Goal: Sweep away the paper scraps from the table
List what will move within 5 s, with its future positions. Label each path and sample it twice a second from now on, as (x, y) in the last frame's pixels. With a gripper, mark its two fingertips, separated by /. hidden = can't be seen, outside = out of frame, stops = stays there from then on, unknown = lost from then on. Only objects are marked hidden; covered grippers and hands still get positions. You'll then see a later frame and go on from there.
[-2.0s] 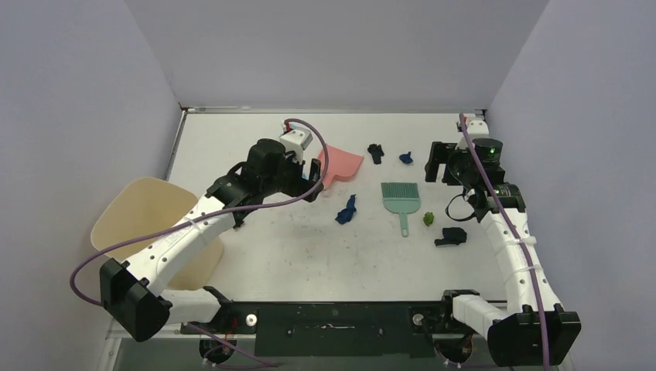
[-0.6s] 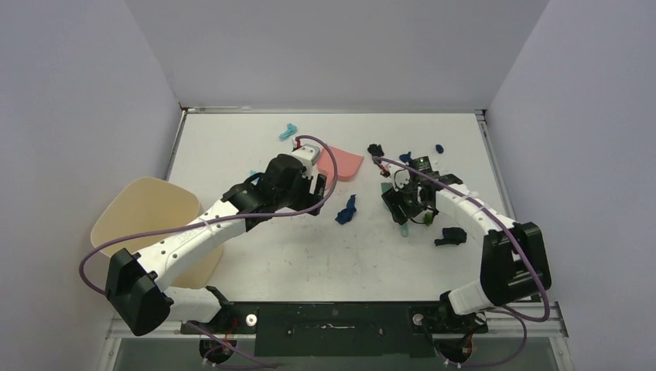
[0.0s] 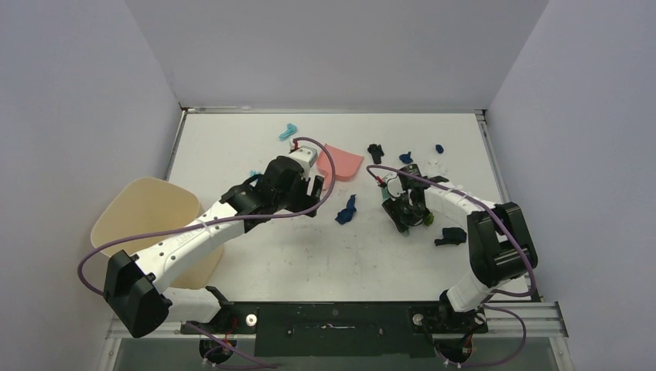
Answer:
green hand brush: (399, 201) (384, 205) (391, 194) (367, 206) (346, 224) (340, 233) (343, 235) (353, 235) (362, 240) stops
robot's left gripper: (296, 194)/(319, 203) (290, 200)/(314, 209) (322, 217)/(340, 236) (345, 225)/(350, 253) (352, 240)/(352, 257) (346, 234)/(347, 241) (347, 233)/(348, 237) (350, 235)/(351, 239) (355, 238)/(356, 242) (355, 234)/(356, 238) (354, 233)/(355, 237)
robot's right gripper: (400, 229)/(411, 221) (404, 226)/(409, 223) (414, 215)/(419, 211) (397, 223)/(401, 219) (378, 240)/(380, 235) (376, 246)/(377, 241) (374, 241)/(377, 221) (388, 230)/(386, 199) (380, 232)/(378, 214) (376, 228)/(375, 216) (375, 225)/(374, 221)

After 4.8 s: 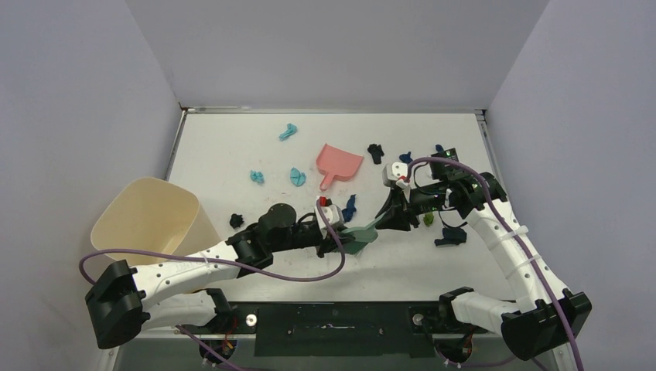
pink dustpan: (338, 165) (338, 165) (338, 165) (338, 165) (338, 165) (338, 165) (338, 165) (334, 173) (320, 199) (321, 217) (356, 242)
green hand brush: (360, 237) (360, 237) (374, 216) (400, 189) (408, 187) (406, 188) (406, 188) (388, 192) (367, 202) (404, 214) (445, 211)
long dark blue paper scrap: (346, 211) (346, 211) (346, 211) (346, 211) (346, 211) (346, 211) (346, 211) (346, 211) (345, 212) (388, 224) (413, 233)
robot's left gripper: (354, 233)/(355, 237) (354, 232)/(355, 236) (344, 211)/(356, 232) (318, 165)/(340, 174) (316, 184)/(335, 192) (322, 183)/(333, 189) (325, 180)/(331, 184) (319, 189)/(327, 192) (292, 226)/(300, 231) (294, 234)/(301, 240) (330, 247)/(334, 255)
robot's right gripper: (375, 226)/(374, 219) (374, 227)/(373, 218) (380, 208)/(380, 205) (417, 179)/(420, 177) (423, 182)/(426, 181) (422, 183)/(425, 181) (421, 183)/(424, 182) (411, 183)/(414, 181) (372, 184)/(374, 184) (409, 190)/(411, 189) (457, 198)/(460, 196)

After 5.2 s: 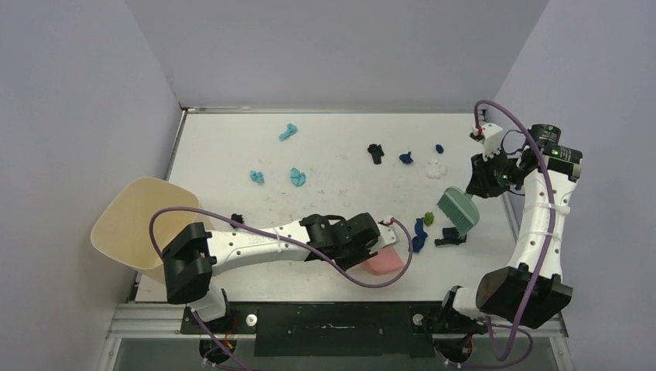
pink dustpan: (377, 256) (385, 263) (384, 266) (387, 266) (388, 263) (387, 250) (382, 229) (380, 228) (379, 234) (382, 237) (387, 237)
green hand brush: (461, 207) (500, 244) (466, 250) (455, 225) (466, 215) (426, 211) (415, 206) (443, 158) (447, 157) (435, 171) (417, 194)
long dark blue paper scrap: (419, 236) (417, 237) (416, 236) (413, 235) (413, 234) (412, 234) hidden (387, 223) (385, 231) (387, 237) (390, 240)
large black paper scrap: (452, 237) (452, 237) (452, 237) (452, 237) (443, 235) (416, 231) (393, 233) (418, 212) (425, 207) (420, 217) (412, 230)
white paper scrap: (435, 169) (435, 169) (435, 169) (435, 169) (435, 169) (435, 169) hidden (435, 169) (435, 169) (429, 188) (412, 212)
tiny navy paper scrap: (439, 149) (439, 149) (439, 149) (439, 149) (439, 149) (439, 149) hidden (439, 149) (439, 149) (426, 171) (414, 195)
robot's left gripper: (349, 254)/(352, 262) (356, 260)/(359, 268) (353, 265)/(357, 273) (357, 266)/(361, 274) (357, 262)/(360, 270) (358, 249)/(362, 256) (352, 236)/(357, 243) (352, 233)/(357, 240) (349, 238)/(353, 245) (353, 242)/(357, 249) (356, 246)/(360, 252)
robot's right gripper: (468, 190)/(471, 188) (499, 228)/(503, 227) (462, 233)/(465, 232) (461, 195)/(464, 193) (471, 198)/(475, 197) (408, 202)/(410, 201) (418, 190)/(420, 188) (449, 143)/(452, 141) (442, 136)/(445, 134) (429, 160)/(431, 157) (416, 185)/(419, 183)

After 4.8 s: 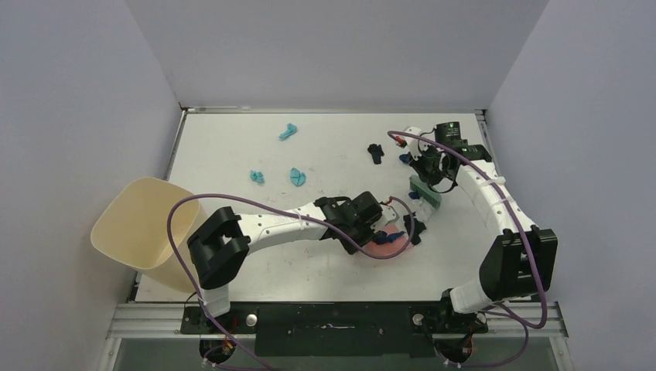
pink dustpan: (385, 237) (388, 237) (387, 234) (389, 228) (391, 222) (381, 207) (358, 180) (304, 161) (235, 166) (193, 175) (169, 179)
green hand brush: (425, 189) (408, 200) (401, 211) (404, 193) (428, 173) (440, 191) (419, 209) (409, 212) stops
long dark blue paper scrap: (390, 238) (390, 242) hidden (387, 235) (385, 231) (378, 216) (360, 192) (310, 174) (243, 179) (197, 187) (170, 192)
green paper scrap: hidden hidden hidden hidden hidden hidden hidden hidden (192, 189) (184, 195) (169, 201)
large black paper scrap: (414, 228) (409, 233) (399, 241) (403, 232) (407, 224) (399, 207) (375, 179) (323, 153) (247, 151) (189, 158) (151, 172)
white paper scrap: (422, 210) (399, 215) hidden (393, 214) (391, 211) hidden hidden hidden (194, 172) (181, 181) (157, 191)
tiny navy paper scrap: (414, 195) hidden hidden hidden hidden hidden hidden hidden (187, 175) hidden hidden
robot's left gripper: (354, 243)/(358, 250) (356, 246)/(360, 253) (356, 239)/(361, 246) (358, 237)/(362, 243) (361, 236)/(365, 242) (354, 226)/(359, 232) (331, 202)/(338, 208) (283, 193)/(293, 197) (230, 207)/(240, 207) (201, 220)/(208, 215) (199, 218)/(201, 212)
robot's right gripper: (422, 179)/(425, 176) (410, 188)/(412, 186) (403, 199)/(406, 198) (409, 174)/(411, 173) (445, 139)/(449, 138) (463, 173)/(467, 173) (432, 198)/(435, 198) (424, 200)/(427, 199) stops

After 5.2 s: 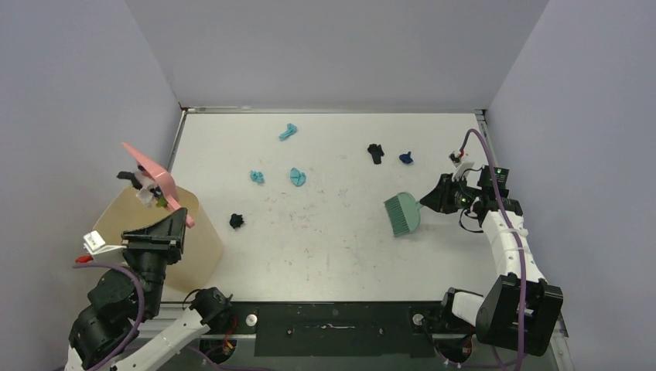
pink dustpan: (156, 179) (147, 184) (156, 172) (195, 149) (296, 175) (321, 227) (328, 241) (339, 241) (343, 242) (345, 243) (342, 248)
green hand brush: (406, 212) (406, 212) (406, 212) (410, 205) (416, 164) (404, 131) (384, 143) (360, 182) (383, 171) (421, 145) (397, 165)
small dark blue paper scrap: (406, 158) (406, 158) (406, 158) (406, 158) (406, 158) (406, 158) (406, 158) hidden hidden (406, 158) (390, 175)
robot's left gripper: (185, 213)/(185, 207) (181, 213)/(178, 208) (185, 211)/(180, 206) (217, 178)/(220, 174) (295, 209)/(303, 211) (288, 244)/(296, 249) (300, 256)/(307, 261) (310, 255)/(316, 260) (317, 251)/(324, 256) (317, 261)/(323, 266) (313, 267)/(319, 272)
robot's right gripper: (421, 200)/(424, 200) (422, 200)/(424, 200) (422, 200)/(425, 199) (422, 199)/(425, 198) (445, 146)/(448, 145) (398, 114)/(401, 112) (377, 133)/(379, 130) (352, 168)/(353, 165) (366, 174)/(367, 171) (416, 136)/(418, 133) (387, 163)/(389, 160)

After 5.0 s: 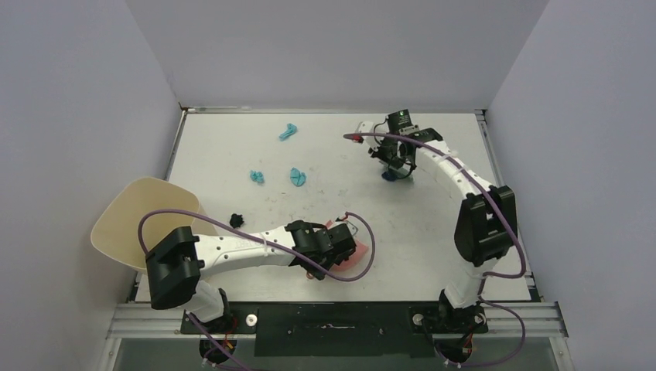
pink dustpan: (342, 248) (345, 246) (335, 242) (314, 244) (300, 253) (293, 255) (292, 261) (300, 261) (309, 253) (312, 248) (311, 247)
green hand brush: (397, 165) (362, 217) (353, 204) hidden (296, 131) (298, 155) (312, 189) (322, 207) (324, 215) (348, 201) (380, 178)
small dark blue paper scrap: (390, 175) (362, 235) hidden hidden (309, 241) (301, 243) (297, 247) hidden hidden hidden hidden
elongated light blue paper scrap: (288, 131) (288, 131) (288, 131) (288, 131) hidden (295, 153) (305, 203) (314, 219) hidden hidden hidden
round light blue paper scrap: (297, 177) (297, 177) (297, 177) (297, 177) (297, 177) (299, 183) (312, 213) (322, 235) (325, 252) (324, 255) (321, 250)
robot's left gripper: (313, 267)/(319, 272) (317, 267)/(323, 272) (313, 264)/(320, 268) (291, 277)/(298, 280) (283, 283)/(292, 285) (273, 285)/(281, 287) (271, 292)/(279, 294) (277, 292)/(285, 296) (292, 285)/(300, 288) (295, 276)/(302, 279) (289, 268)/(297, 271)
robot's right gripper: (388, 162)/(390, 159) (360, 210)/(361, 206) (355, 164)/(356, 161) (319, 129)/(320, 126) (289, 136)/(288, 133) (299, 157)/(298, 154) (314, 191)/(314, 187) (320, 202)/(320, 198) (319, 213)/(321, 211) (346, 173)/(348, 171) (394, 173)/(397, 172)

